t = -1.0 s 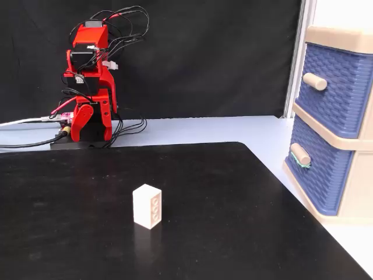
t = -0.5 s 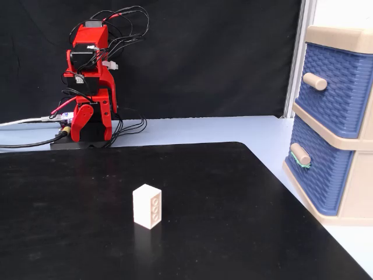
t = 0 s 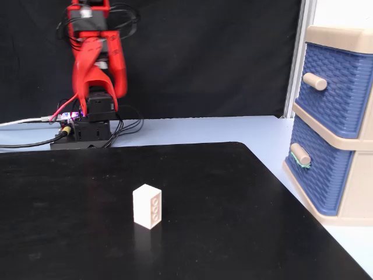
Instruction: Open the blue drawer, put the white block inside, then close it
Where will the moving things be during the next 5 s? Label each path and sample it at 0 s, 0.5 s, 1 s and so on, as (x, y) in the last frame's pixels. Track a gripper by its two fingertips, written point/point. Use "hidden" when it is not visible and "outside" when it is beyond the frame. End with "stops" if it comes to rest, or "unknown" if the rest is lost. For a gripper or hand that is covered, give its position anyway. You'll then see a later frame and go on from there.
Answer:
blue drawer with green-banded handle: (347, 163) (347, 163) (347, 163) (347, 163) (346, 163) (335, 163) (306, 161) (294, 160) stops
red robot gripper: (81, 102)/(121, 96) (216, 144)/(234, 116) (279, 177)/(289, 144) (293, 176)/(300, 142) (298, 166)/(302, 147) (284, 165)/(288, 146) (235, 153)/(239, 129) (176, 118)/(201, 100) (131, 132)/(171, 132) (135, 187)/(170, 181) (133, 218)/(164, 207)

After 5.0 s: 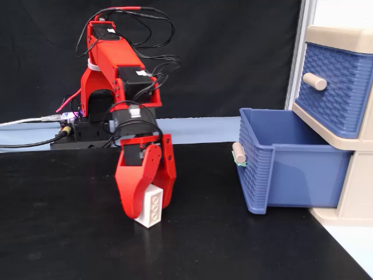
white block: (148, 205) (194, 140) (241, 75) (264, 75) hidden hidden hidden hidden hidden hidden hidden
blue drawer with green-banded handle: (294, 160) (294, 160) (294, 160) (294, 160) (294, 160) (294, 160) (339, 163) (346, 163) stops
red robot gripper: (133, 218)/(164, 207) (184, 156)/(209, 139) (234, 95)/(255, 70) (258, 92)/(277, 70) (227, 97)/(259, 76) (181, 134)/(217, 127) (266, 166)/(298, 148) (212, 123)/(254, 108) (90, 130)/(133, 126) (67, 135)/(107, 134) (74, 136)/(109, 134)

